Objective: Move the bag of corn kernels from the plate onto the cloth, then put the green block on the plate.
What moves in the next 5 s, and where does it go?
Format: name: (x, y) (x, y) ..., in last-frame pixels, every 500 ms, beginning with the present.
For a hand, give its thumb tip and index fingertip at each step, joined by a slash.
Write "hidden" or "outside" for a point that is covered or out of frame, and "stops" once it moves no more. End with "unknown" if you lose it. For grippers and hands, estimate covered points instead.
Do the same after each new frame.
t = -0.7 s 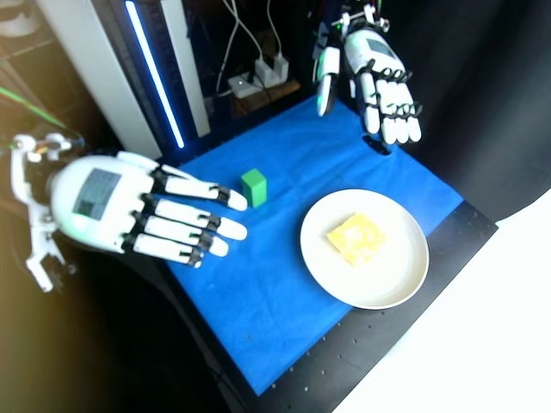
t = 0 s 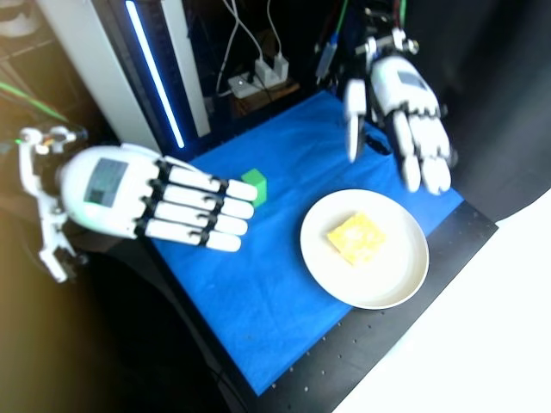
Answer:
bag of yellow corn kernels: (356, 238) (355, 233) (353, 227) (354, 203) (339, 160) (309, 146) (300, 153) stops
round white plate: (364, 249) (362, 244) (360, 240) stops
left robot hand: (208, 178)/(255, 194) (207, 177)/(254, 192) (206, 175)/(254, 190) (205, 175)/(253, 188) (205, 175)/(253, 188) (207, 177)/(256, 191) (216, 180)/(266, 194) (241, 179)/(293, 183) (248, 181)/(291, 183) (251, 179)/(282, 179) (265, 166)/(290, 165)
right robot hand: (352, 159)/(413, 189) (346, 179)/(393, 211) (340, 200)/(373, 234) (340, 192)/(364, 222) (330, 151)/(347, 177) (299, 129)/(323, 161) (283, 115)/(343, 154) (316, 105)/(384, 129) (329, 101)/(398, 119) (337, 99)/(403, 116) (340, 99)/(405, 115)

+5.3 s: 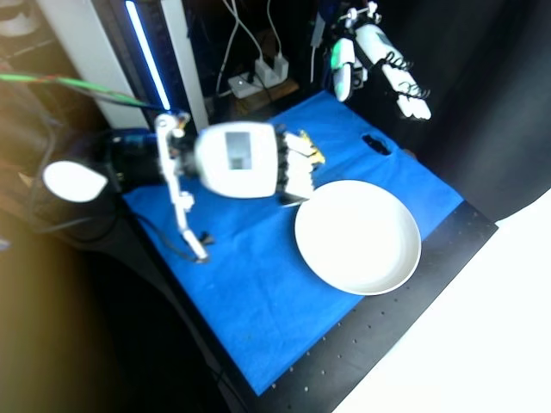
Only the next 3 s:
left robot hand: (285, 157)/(311, 153) (323, 188)/(348, 183) (334, 204)/(359, 202) (345, 219)/(370, 220) (356, 234)/(381, 238) (360, 225)/(414, 231) (350, 196)/(410, 201)
right robot hand: (341, 100)/(408, 115) (341, 102)/(405, 118) (340, 104)/(403, 121) (338, 105)/(401, 124) stops

